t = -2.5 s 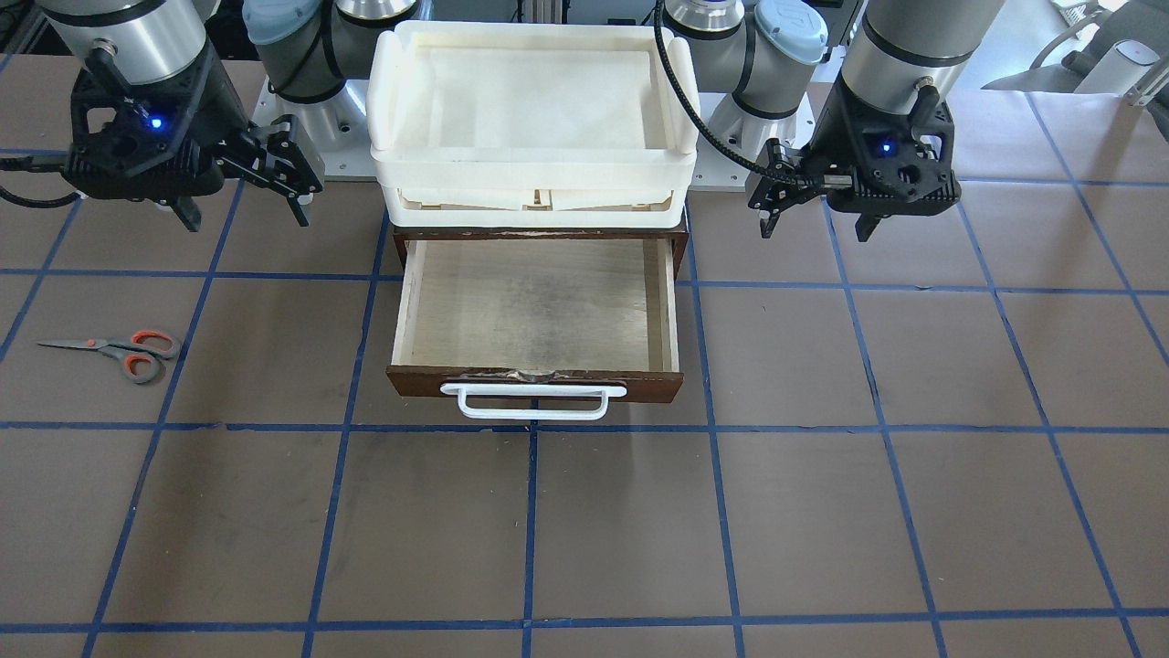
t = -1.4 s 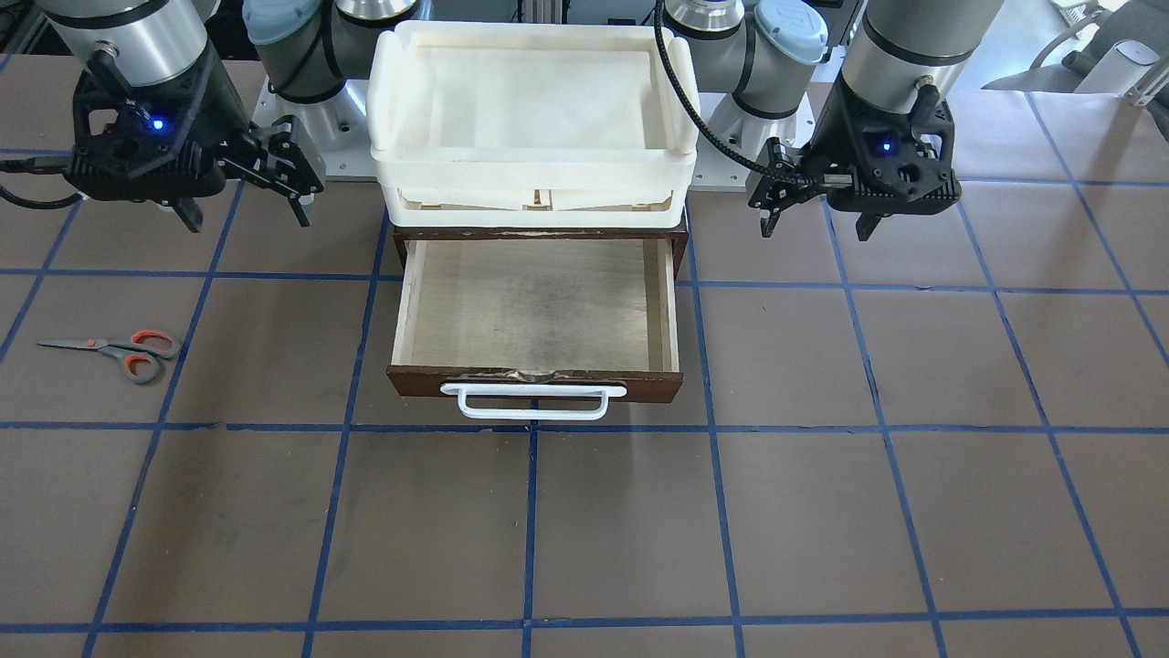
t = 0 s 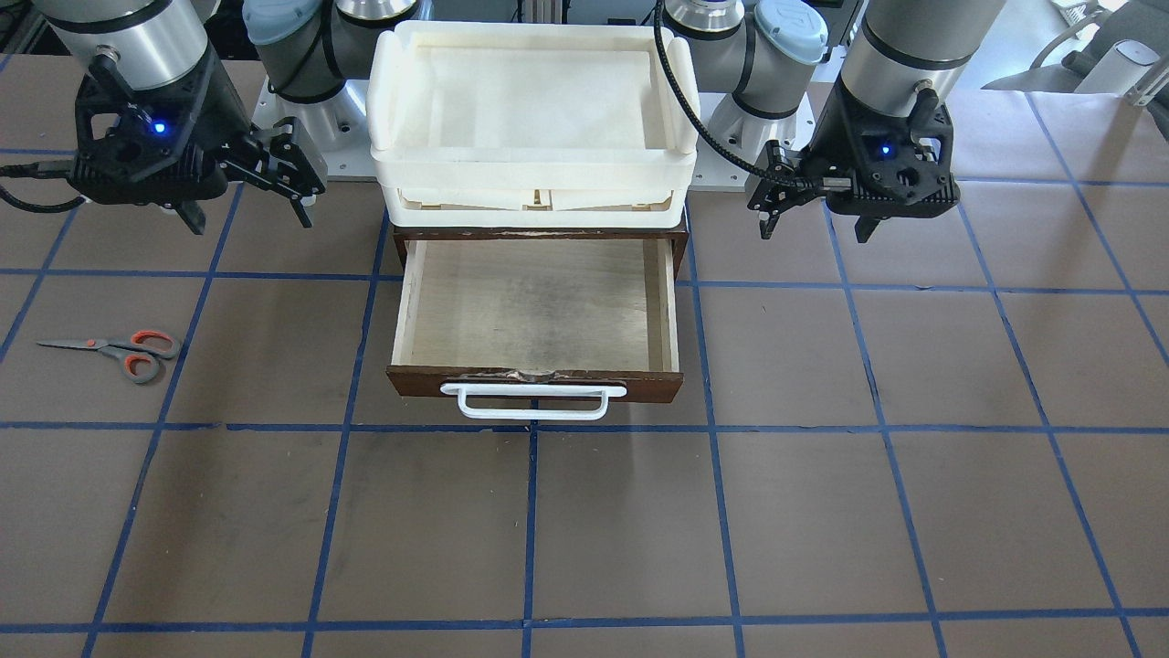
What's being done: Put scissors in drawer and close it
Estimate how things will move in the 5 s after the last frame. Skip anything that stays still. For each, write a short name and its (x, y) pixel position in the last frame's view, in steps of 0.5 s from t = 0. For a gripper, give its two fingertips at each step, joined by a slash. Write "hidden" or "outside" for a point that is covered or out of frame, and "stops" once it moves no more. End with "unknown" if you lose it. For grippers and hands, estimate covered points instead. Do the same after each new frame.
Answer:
robot's right gripper: (305, 221)/(207, 227) (276, 214)/(179, 237) (206, 180)/(123, 223) (124, 180)/(58, 231) (118, 232)/(70, 287) (111, 284)/(71, 339) (123, 307)/(91, 361) (125, 320)/(94, 373) (129, 322)/(100, 375) stops

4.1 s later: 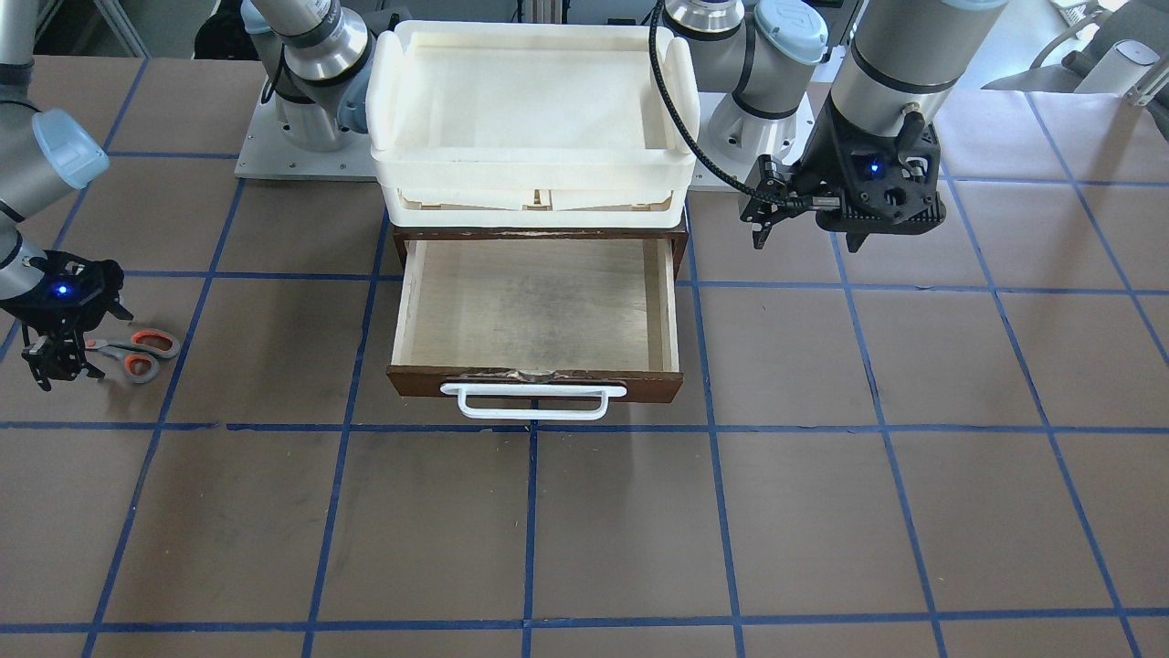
orange and grey scissors: (117, 353) (117, 353) (117, 353) (110, 355) (85, 362) (60, 370) (25, 371) (86, 357) (185, 337) (309, 327) (438, 319)
robot's right gripper: (130, 323)/(101, 375) (131, 327)/(106, 374) (128, 333)/(108, 372) (122, 342)/(109, 368) (109, 349)/(100, 367) (64, 360)/(52, 379) (17, 366)/(3, 387) (29, 351)/(15, 376) (168, 326)/(161, 350) (356, 305)/(353, 328) (488, 302)/(489, 324)

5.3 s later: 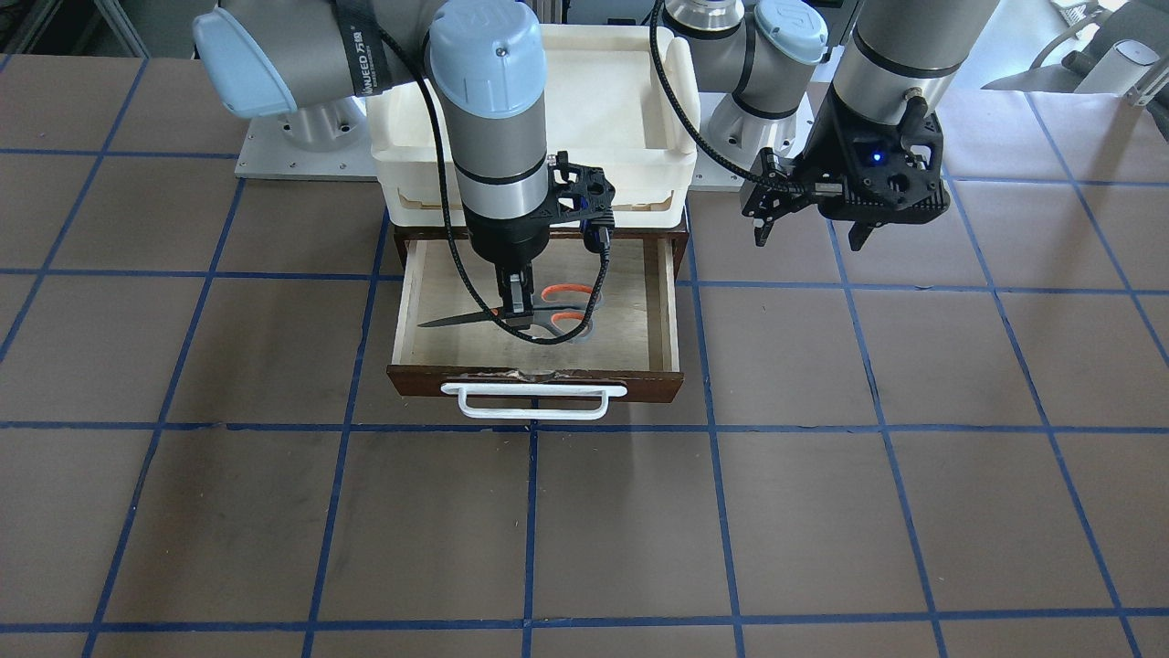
orange and grey scissors: (522, 314) (530, 319) (537, 324) (544, 328) (548, 331) stops
robot's left gripper: (849, 244)/(762, 241) (850, 245)/(763, 241) (849, 245)/(763, 242) (843, 246)/(757, 241) (839, 245)/(753, 240) (839, 245)/(753, 240) (839, 245)/(753, 240) (843, 247)/(756, 242) (841, 254)/(756, 249) (851, 264)/(764, 260) (841, 301)/(754, 297)
robot's right gripper: (518, 304)/(520, 326) (538, 306)/(540, 328) (541, 314)/(543, 336) (541, 316)/(544, 338) (543, 315)/(546, 336) (553, 315)/(555, 336) (559, 301)/(563, 346) (559, 281)/(557, 343) (540, 277)/(517, 338) (466, 280)/(406, 333) (401, 259)/(311, 293)

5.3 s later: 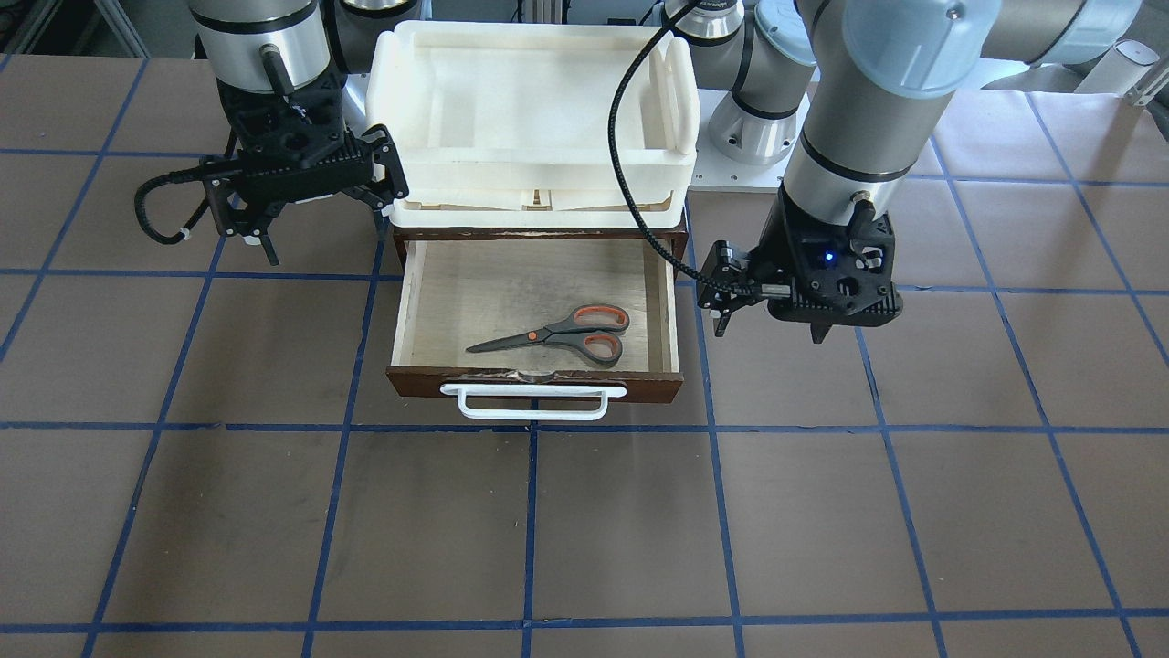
orange and grey scissors: (555, 336) (555, 336) (555, 336) (555, 336) (555, 331) (555, 326) (556, 316) (557, 304) (557, 292) (557, 279) (557, 268)
wooden drawer with white handle: (535, 322) (535, 322) (535, 322) (535, 322) (536, 316) (537, 310) (539, 299) (542, 287) (544, 275) (544, 263) (544, 251)
robot's left gripper: (813, 333)/(724, 328) (725, 400)/(639, 397) (645, 436)/(566, 439) (612, 446)/(537, 451) (610, 436)/(536, 441) (612, 416)/(539, 421) (612, 402)/(538, 408) (618, 381)/(545, 388) (622, 361)/(551, 369) (626, 341)/(556, 350) (626, 329)/(558, 342)
robot's right gripper: (378, 238)/(282, 260) (350, 233)/(250, 245) (336, 228)/(234, 239) stops

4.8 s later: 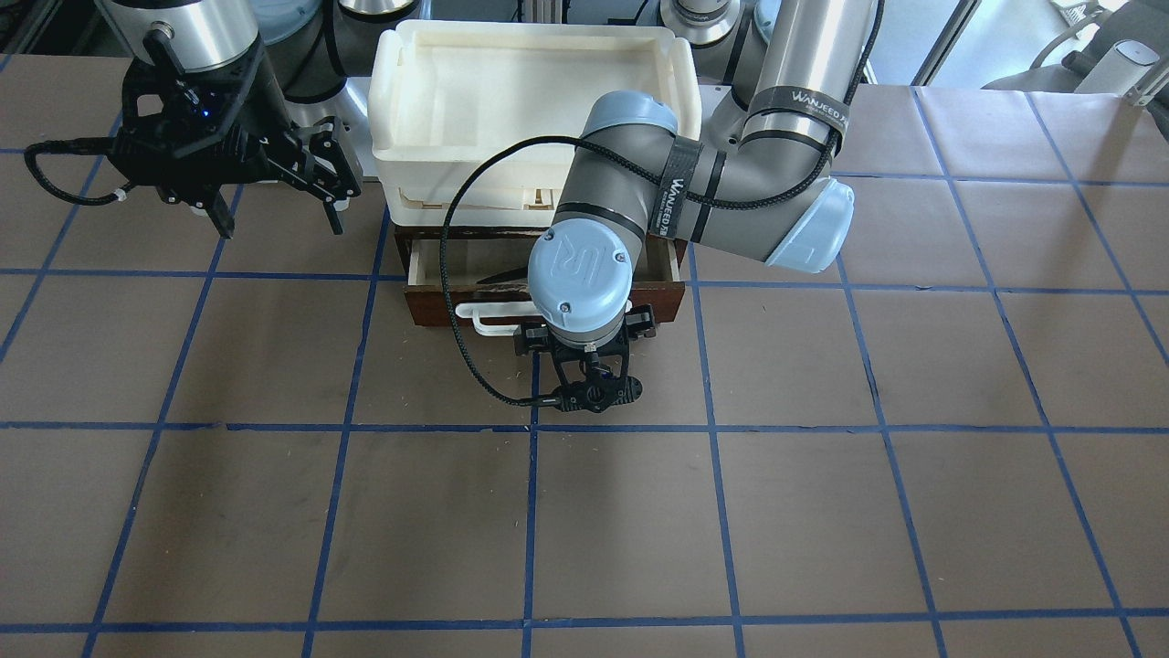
wooden drawer with white handle: (544, 256) (543, 247) (542, 239) (541, 234) (541, 230) (540, 226) stops
robot's left gripper: (626, 335)/(557, 346) (625, 318)/(558, 331) (621, 306)/(554, 320) (623, 299)/(557, 314) (625, 292)/(559, 308) (621, 285)/(556, 301) (622, 282)/(557, 297) (647, 311)/(574, 319) (738, 365)/(651, 361) (846, 361)/(750, 352) (891, 299)/(795, 295)

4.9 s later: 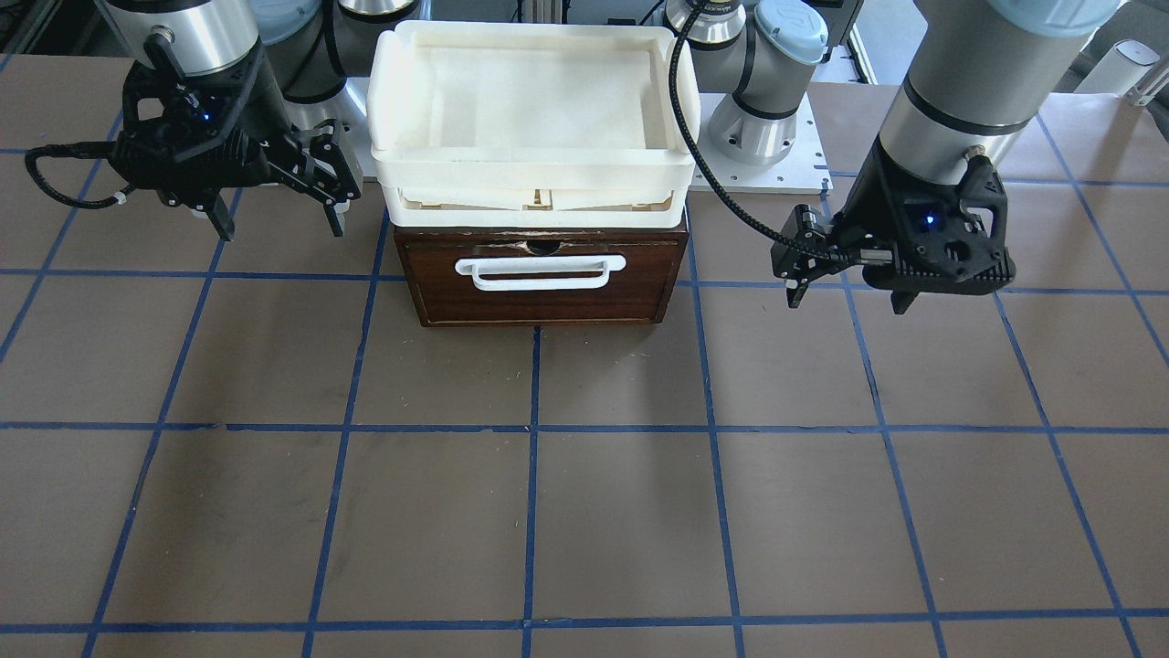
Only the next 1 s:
robot's left gripper: (892, 309)/(795, 304) (894, 274)/(801, 271) (900, 268)/(807, 266)

